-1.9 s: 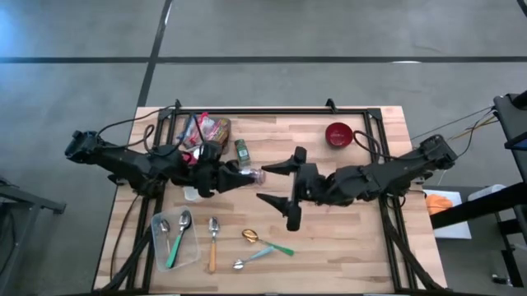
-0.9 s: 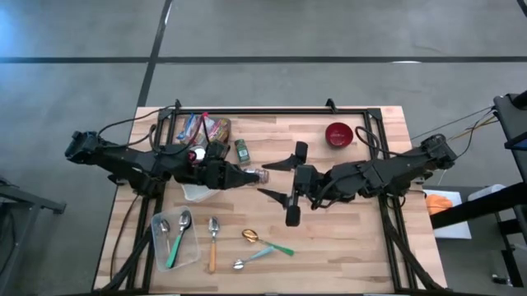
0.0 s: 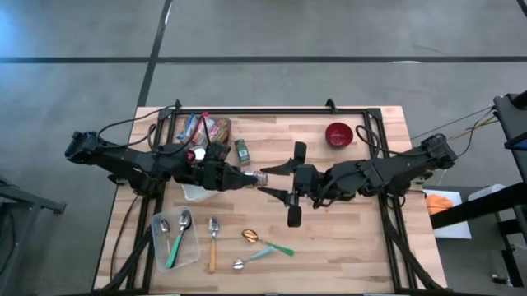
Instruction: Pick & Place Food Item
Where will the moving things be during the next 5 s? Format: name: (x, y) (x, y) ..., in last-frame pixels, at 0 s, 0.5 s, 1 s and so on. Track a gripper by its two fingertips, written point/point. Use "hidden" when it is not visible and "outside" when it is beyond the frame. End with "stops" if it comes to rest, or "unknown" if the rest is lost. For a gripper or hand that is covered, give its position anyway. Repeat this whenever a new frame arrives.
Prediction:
clear spice jar with brown cap: (254, 179) (254, 187) (265, 188) (265, 195) (264, 202) (261, 203) (256, 202) (252, 201) stops
robot's left gripper: (261, 181)/(257, 181) (261, 181)/(256, 181) (246, 194)/(244, 206) (249, 190)/(247, 207) (253, 193)/(251, 209) (256, 196)/(253, 213) (256, 198)/(253, 214) (258, 203)/(255, 219) (258, 204)/(254, 221) (257, 209)/(254, 219) (257, 209)/(254, 218)
robot's right gripper: (259, 187)/(260, 174) (258, 192)/(260, 178) (268, 193)/(270, 182) (270, 200)/(272, 191) (268, 206)/(270, 198) (262, 205)/(264, 197) (257, 205)/(259, 197) (255, 204)/(257, 196) stops

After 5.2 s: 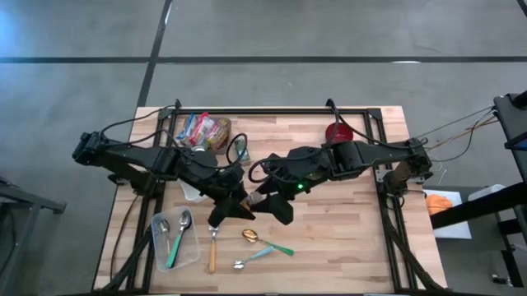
clear spice jar with brown cap: (252, 201) (247, 175) (247, 170) (247, 165) (247, 160) (247, 160) (252, 171) (257, 178) hidden hidden hidden
robot's left gripper: (257, 208)/(255, 217) (256, 181)/(255, 191) (259, 163)/(258, 174) (259, 163)/(257, 173) (260, 163)/(258, 173) (260, 163)/(258, 173) (261, 165)/(257, 183) (255, 175)/(256, 185) (252, 179)/(262, 182) (257, 183)/(267, 186) (260, 184)/(265, 185)
robot's right gripper: (252, 210)/(255, 196) (248, 180)/(255, 164) (245, 165)/(254, 149) (244, 163)/(253, 147) (237, 168)/(244, 152) (239, 164)/(243, 155) (241, 179)/(244, 166) (256, 186)/(258, 174) (256, 192)/(258, 180) stops

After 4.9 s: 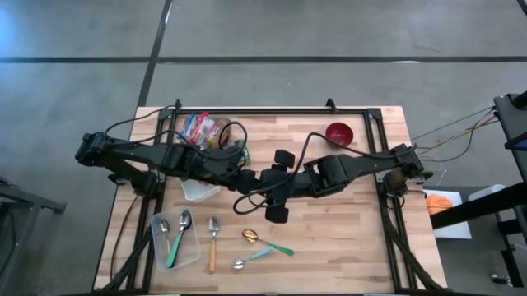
robot's left gripper: (260, 184)/(265, 185) (259, 185)/(264, 187) (224, 175)/(230, 180) (183, 167)/(191, 171) (184, 178)/(191, 180) (190, 181)/(197, 184) (189, 182)/(196, 185) (189, 182)/(196, 184) (185, 181)/(201, 186) (193, 175)/(208, 182) (194, 171)/(205, 182)
robot's right gripper: (259, 192)/(262, 180) (258, 193)/(261, 176) (260, 194)/(266, 175) (266, 197)/(272, 178) (267, 199)/(273, 180) (267, 199)/(272, 180) (266, 199)/(272, 180) (266, 199)/(272, 180) (265, 197)/(273, 180) (253, 170)/(265, 160) (240, 159)/(253, 151)

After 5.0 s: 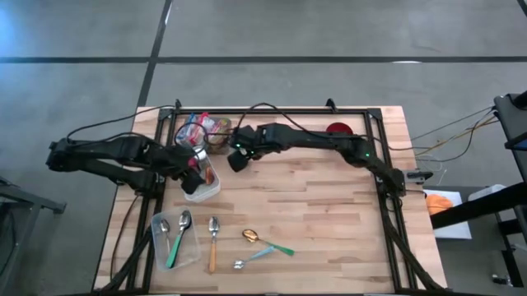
green spice jar: hidden hidden hidden hidden hidden hidden hidden (247, 163) (252, 176) (254, 182) (254, 184)
robot's left gripper: (194, 171)/(205, 182) (194, 170)/(204, 182) (195, 170)/(203, 183) (196, 171)/(205, 183) (196, 174)/(204, 186) (196, 174)/(204, 186) (196, 174)/(204, 186) (210, 166)/(214, 174) (235, 168)/(240, 166) (248, 183)/(253, 179) (248, 184)/(251, 182)
robot's right gripper: (240, 159)/(253, 151) (238, 158)/(251, 152) (240, 157)/(253, 152) (239, 159)/(252, 156) (245, 160)/(253, 158) (249, 162)/(257, 159) (253, 168)/(260, 162) (255, 178)/(260, 169) (264, 189)/(267, 179) stops

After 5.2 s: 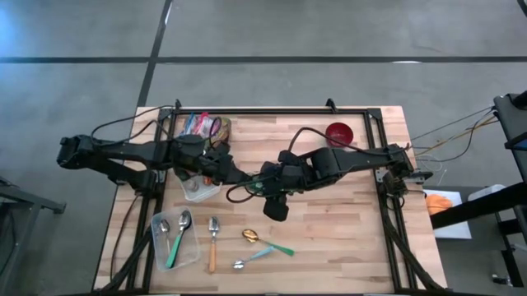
green spice jar: (254, 185) (229, 180) (214, 177) hidden hidden hidden hidden hidden hidden hidden hidden
robot's left gripper: (248, 184)/(251, 182) (237, 175)/(240, 175) (188, 166)/(195, 170) (181, 173)/(187, 182) (190, 182)/(194, 191) (193, 187)/(197, 195) (193, 188)/(197, 196) (192, 186)/(198, 199) (191, 186)/(198, 198) (194, 182)/(201, 194) (194, 181)/(200, 193)
robot's right gripper: (264, 192)/(267, 181) (261, 195)/(268, 175) (261, 196)/(269, 175) (263, 196)/(270, 175) (263, 197)/(271, 176) (263, 197)/(271, 177) (266, 202)/(274, 182) (265, 204)/(273, 185) (272, 217)/(280, 198) (267, 227)/(274, 216) (261, 240)/(266, 231)

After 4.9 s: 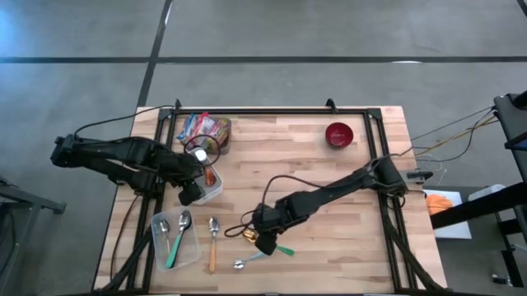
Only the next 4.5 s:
gold spoon with green handle: (267, 243) (267, 243) (267, 243) (269, 240) (269, 231) (269, 202) (265, 178) (262, 176) stops
robot's left gripper: (194, 181)/(200, 193) (194, 181)/(200, 193) (194, 181)/(200, 193) (193, 183)/(200, 195) (195, 183)/(202, 195) (214, 182)/(219, 193) (244, 180)/(248, 191) (257, 184)/(261, 195) (260, 184)/(262, 191) (262, 183)/(263, 189)
robot's right gripper: (264, 238)/(269, 229) (262, 246)/(266, 236) (264, 246)/(267, 236) (267, 236)/(267, 236) (264, 231)/(264, 231) (265, 204)/(265, 204) (263, 172)/(263, 172) (260, 172)/(260, 172) stops

